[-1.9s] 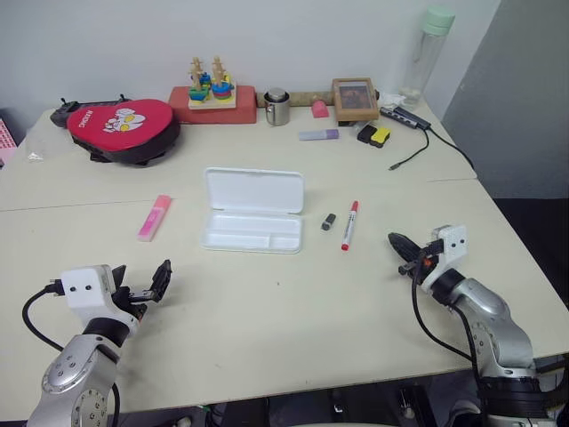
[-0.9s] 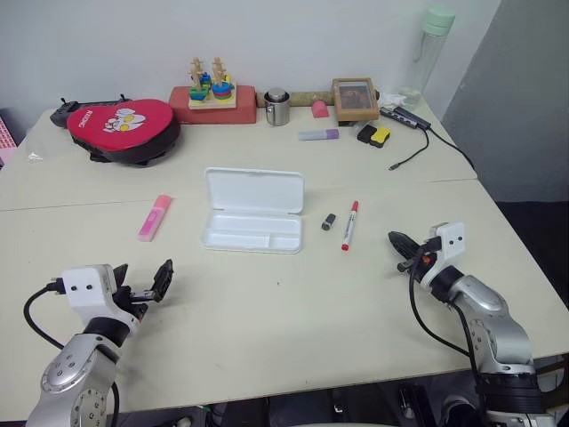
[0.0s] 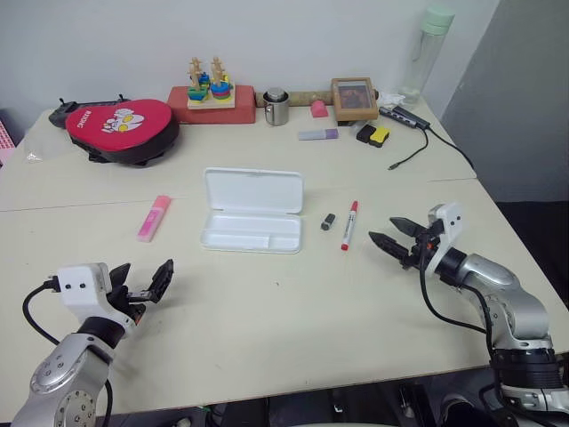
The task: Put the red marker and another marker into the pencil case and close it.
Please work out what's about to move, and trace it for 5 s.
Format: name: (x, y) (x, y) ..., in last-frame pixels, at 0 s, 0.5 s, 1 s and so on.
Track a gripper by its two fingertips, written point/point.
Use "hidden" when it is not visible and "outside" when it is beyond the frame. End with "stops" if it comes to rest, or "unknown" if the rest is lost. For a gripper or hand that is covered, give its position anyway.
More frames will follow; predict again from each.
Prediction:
white plastic pencil case: (253, 211) (253, 211) (253, 211) (253, 212) (258, 217) (256, 233) (252, 251) (247, 270) (249, 277) stops
left gripper: (131, 263)/(172, 260) (152, 252)/(190, 267) (159, 258)/(191, 282) (159, 258)/(191, 283) (161, 255)/(194, 279) (160, 252)/(192, 276) (158, 249)/(190, 273) (156, 246)/(187, 270) (159, 243)/(189, 267) (138, 242)/(170, 270) (151, 247)/(183, 278)
right gripper: (369, 233)/(389, 219) (305, 260)/(309, 217) (282, 281)/(280, 241) (283, 277)/(282, 244) (285, 265)/(286, 253) (287, 275)/(288, 268) (289, 291)/(290, 284) (292, 307)/(292, 301) (293, 304)/(289, 285) (321, 264)/(317, 243) (343, 216)/(353, 200)

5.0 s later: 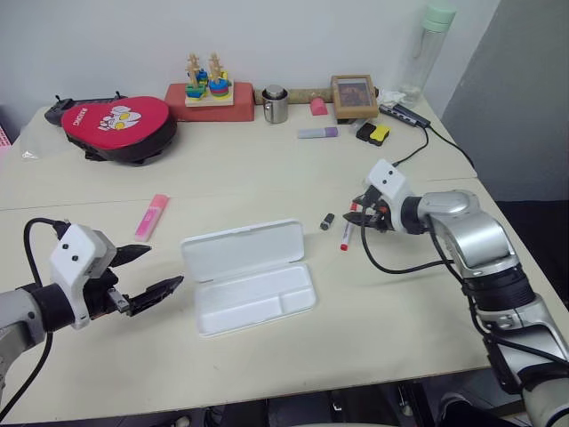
red-capped white marker: (349, 225) (349, 225) (353, 226) (357, 228) (360, 228) (352, 240) (284, 279) (259, 275) (257, 286) stops
left gripper: (151, 247)/(183, 278) (163, 249)/(194, 278) (164, 250)/(195, 279) (165, 252)/(196, 280) (166, 253)/(197, 281) (158, 253)/(188, 281) (153, 246)/(181, 278) (153, 245)/(181, 275) (153, 244)/(181, 274) (131, 231)/(164, 254) (109, 219)/(147, 234)
right gripper: (343, 216)/(353, 200) (333, 210)/(360, 195) (339, 216)/(359, 204) (345, 221)/(358, 214) (350, 225)/(357, 221) (344, 244)/(347, 233) (281, 286)/(278, 274) (252, 280)/(251, 270) (250, 288)/(245, 261) (258, 264)/(258, 227) (267, 239)/(271, 194)

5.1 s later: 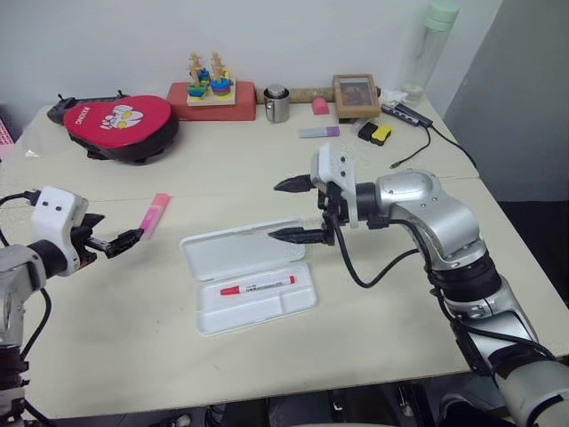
pink highlighter: (154, 217) (154, 217) (154, 217) (150, 216) (149, 215) (150, 201) (190, 184) (228, 261) (236, 284) (244, 308) (244, 310)
left gripper: (105, 216)/(143, 230) (118, 218)/(156, 228) (139, 221)/(172, 228) (141, 221)/(164, 224) (140, 219)/(158, 223) (140, 204)/(158, 210) (177, 183)/(194, 198) (216, 256)/(224, 276) (225, 277)/(231, 298) (234, 298)/(237, 320) (234, 287)/(237, 331)
right gripper: (269, 234)/(274, 188) (285, 218)/(298, 181) (286, 222)/(298, 183) (286, 223)/(299, 184) (288, 223)/(300, 185) (293, 224)/(304, 186) (309, 230)/(318, 192) (320, 237)/(325, 198) (321, 241)/(325, 202) stops

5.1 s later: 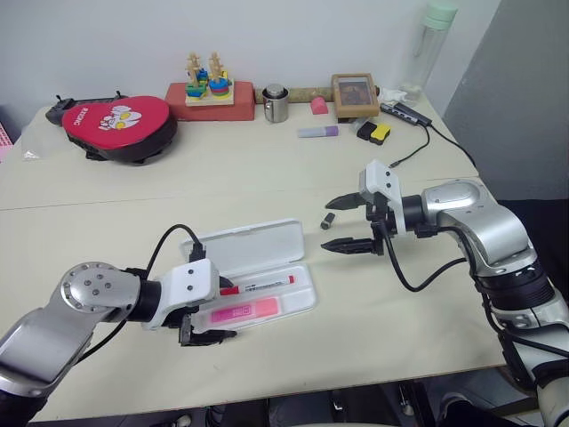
left gripper: (234, 285)/(237, 334) (218, 242)/(232, 288) (211, 228)/(229, 272) (205, 222)/(228, 264) (205, 218)/(228, 260) stops
right gripper: (321, 246)/(325, 206) (326, 226)/(339, 194) (327, 226)/(343, 198) (326, 233)/(342, 208) (321, 240)/(335, 214) (316, 242)/(330, 216) (317, 245)/(330, 218) (322, 252)/(333, 223) (309, 244)/(320, 215) (319, 237)/(329, 215) (333, 229)/(340, 214)

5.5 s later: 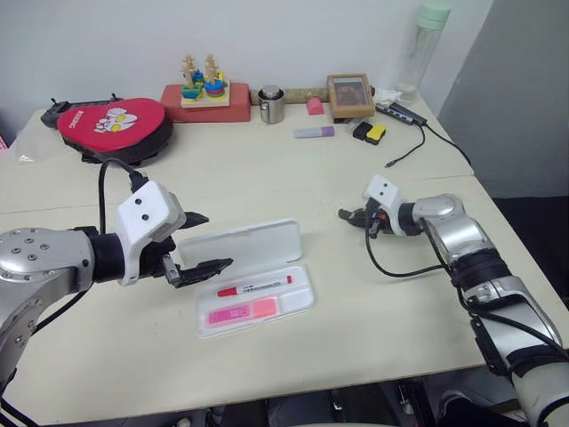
white plastic pencil case: (249, 278) (249, 278) (249, 278) (249, 278) (249, 278) (249, 278) (249, 278) (249, 278) (248, 284) (248, 294) (249, 300)
small black eraser: (348, 215) (330, 242) (302, 273) (288, 292) (290, 298) (294, 304) stops
left gripper: (209, 220)/(233, 260) (202, 228)/(223, 270) (194, 242)/(208, 285) (191, 246)/(203, 289) (188, 244)/(199, 288) (180, 241)/(194, 283) (168, 228)/(190, 266) (157, 214)/(186, 249) (152, 217)/(183, 250) (153, 226)/(183, 258) (163, 251)/(187, 287)
right gripper: (348, 221)/(352, 213) (332, 247)/(334, 238) (306, 278)/(306, 267) (293, 297)/(291, 284) (291, 301)/(288, 283) (290, 293)/(286, 271) (294, 261)/(292, 247) (299, 230)/(298, 224) (292, 234)/(291, 229) (289, 254)/(287, 250) (281, 272)/(280, 268)

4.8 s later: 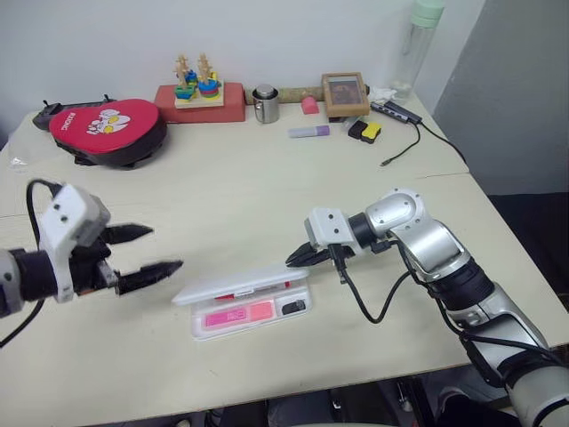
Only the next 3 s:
left gripper: (153, 230)/(183, 262) (163, 262)/(182, 303) (166, 263)/(181, 308) (170, 256)/(186, 300) (167, 254)/(191, 288) (145, 254)/(184, 262) (133, 257)/(179, 253)
right gripper: (287, 266)/(285, 262) (272, 281)/(271, 276) (271, 295)/(270, 290) (273, 290)/(272, 285) (290, 263)/(290, 259) (324, 246)/(325, 242) (340, 237)/(342, 233)

